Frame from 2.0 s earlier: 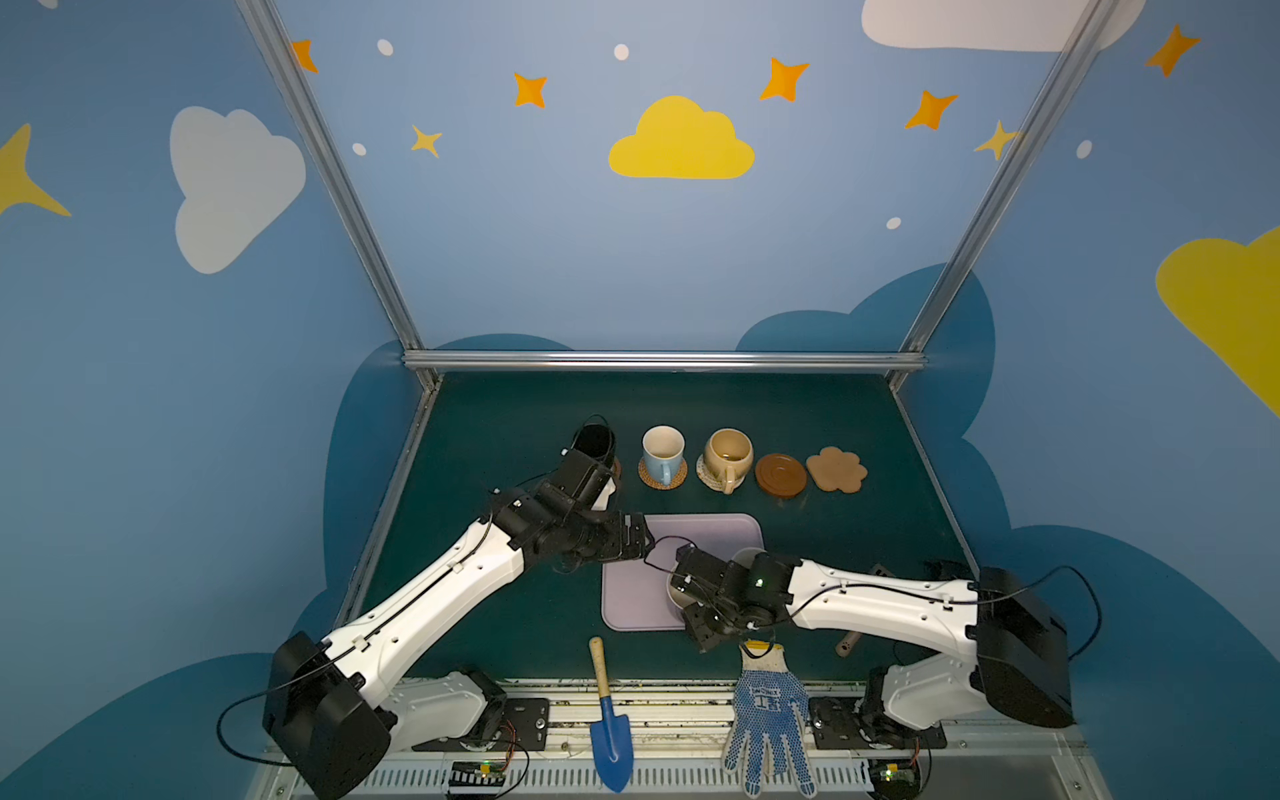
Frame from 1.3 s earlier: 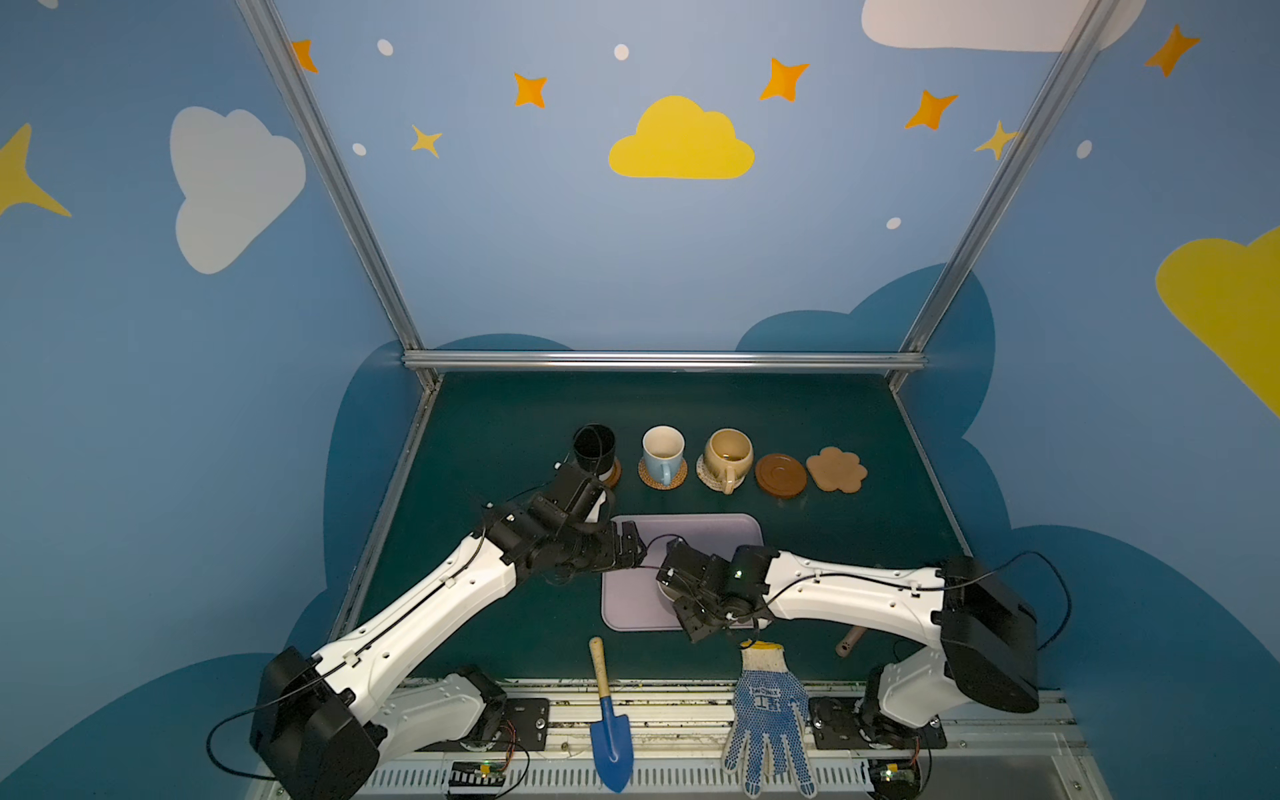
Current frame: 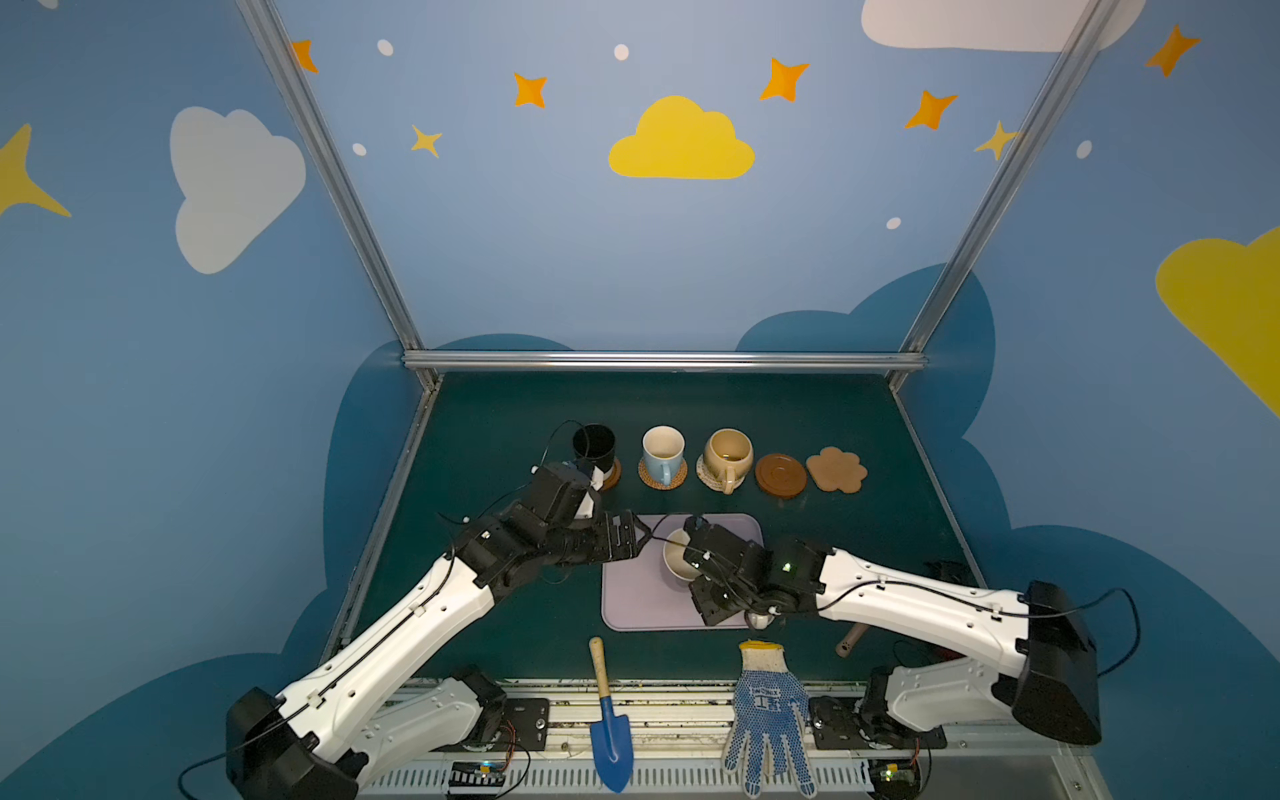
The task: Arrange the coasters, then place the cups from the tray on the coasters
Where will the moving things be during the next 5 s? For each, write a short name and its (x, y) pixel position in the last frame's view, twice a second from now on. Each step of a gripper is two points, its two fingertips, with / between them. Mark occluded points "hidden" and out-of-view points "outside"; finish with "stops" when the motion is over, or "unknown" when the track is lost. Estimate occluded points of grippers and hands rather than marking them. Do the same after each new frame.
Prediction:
purple mug: (684, 560) (726, 508) (768, 470) (780, 454) (786, 448) (786, 456) stops
robot's left gripper: (601, 542)/(648, 535) (629, 511)/(672, 504) (656, 481)/(699, 475) (683, 457)/(727, 451) (703, 455)/(747, 450) (716, 464)/(760, 458) (718, 468)/(762, 463) stops
robot's right gripper: (699, 594)/(705, 592) (735, 542)/(741, 540) (773, 503)/(779, 502) (786, 481)/(792, 481) (787, 470)/(793, 470) (788, 478)/(794, 478) (789, 476)/(795, 476) (789, 479)/(795, 480) stops

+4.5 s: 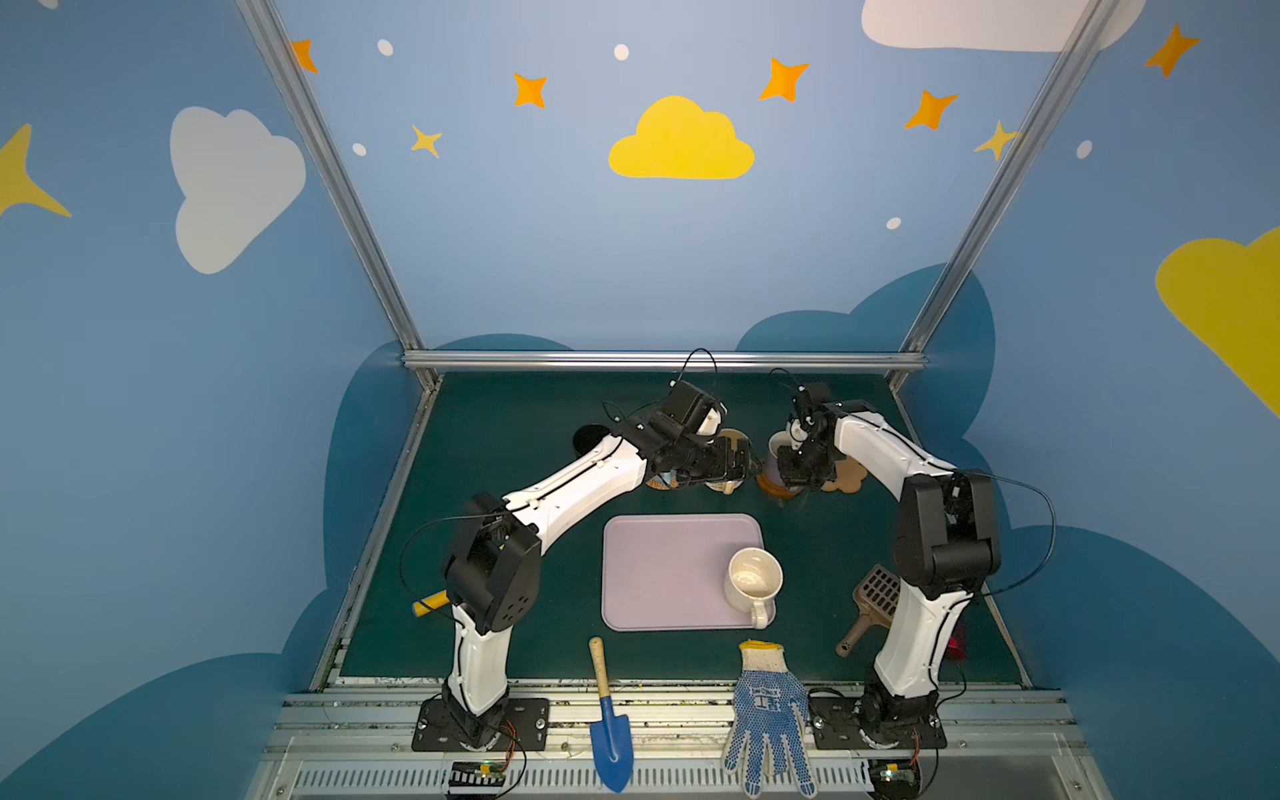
robot's left gripper: (716, 473)/(759, 468) (715, 475)/(758, 470) (709, 478)/(752, 473) (704, 473)/(747, 471) (683, 480)/(722, 493) (670, 516)/(708, 528) (670, 525)/(710, 534) (663, 561)/(702, 565) stops
robot's right gripper: (787, 484)/(792, 484) (782, 485)/(796, 485) (777, 481)/(813, 484) (776, 481)/(820, 480) (774, 505)/(819, 505) (753, 581)/(796, 577) (740, 622)/(785, 611) (747, 622)/(771, 618) (751, 618)/(761, 616) (753, 613)/(761, 611) (750, 605)/(758, 603)

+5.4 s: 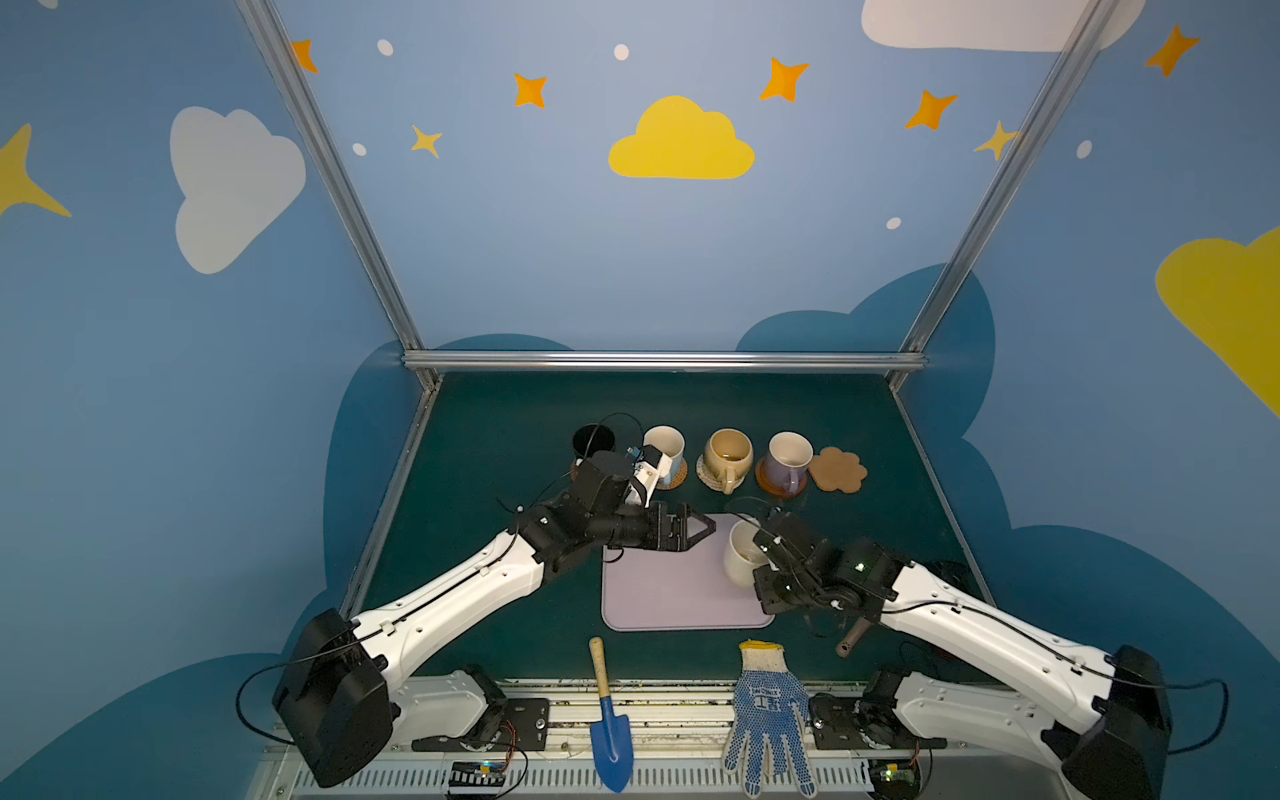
white mug: (750, 554) (770, 518) (788, 476) (811, 435) (839, 423) (851, 426) (848, 436) (845, 447) stops
robot's left gripper: (675, 525)/(713, 527) (697, 486)/(731, 485) (705, 450)/(740, 449) (735, 445)/(773, 444) (754, 460)/(793, 460) stops
robot's right gripper: (760, 585)/(768, 583) (783, 550)/(791, 547) (800, 506)/(809, 504) (820, 456)/(828, 455) (847, 446)/(855, 446) (854, 445)/(861, 445) (851, 459)/(858, 459) (846, 467)/(854, 467) stops

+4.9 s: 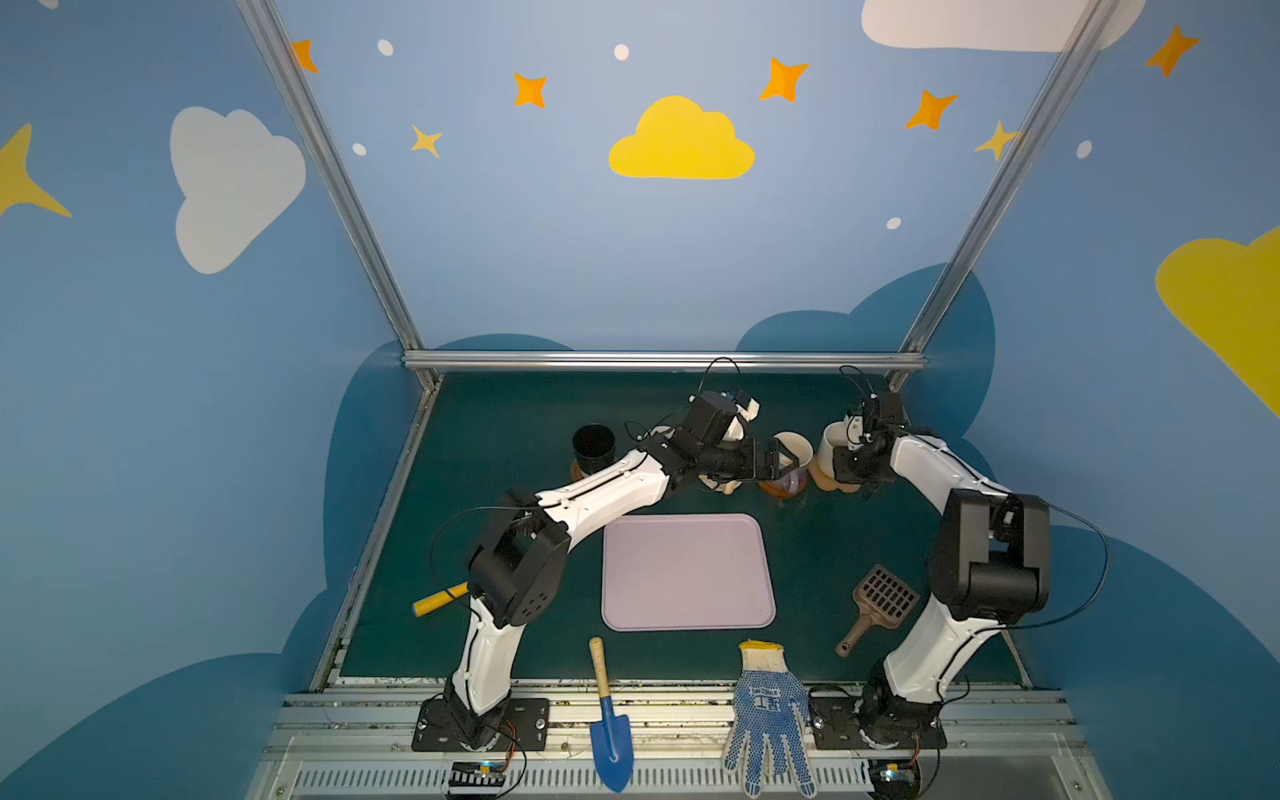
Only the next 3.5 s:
robot's left gripper: (757, 465)/(797, 462) (758, 463)/(799, 462) (758, 463)/(799, 462) (740, 445)/(787, 453) (650, 441)/(699, 461) (560, 468)/(608, 487) (518, 474)/(566, 486) (489, 488)/(537, 488)
robot's right gripper: (844, 473)/(852, 473) (844, 474)/(852, 474) (840, 478)/(856, 478) (832, 465)/(872, 463) (832, 449)/(877, 454) (817, 488)/(860, 492) stops

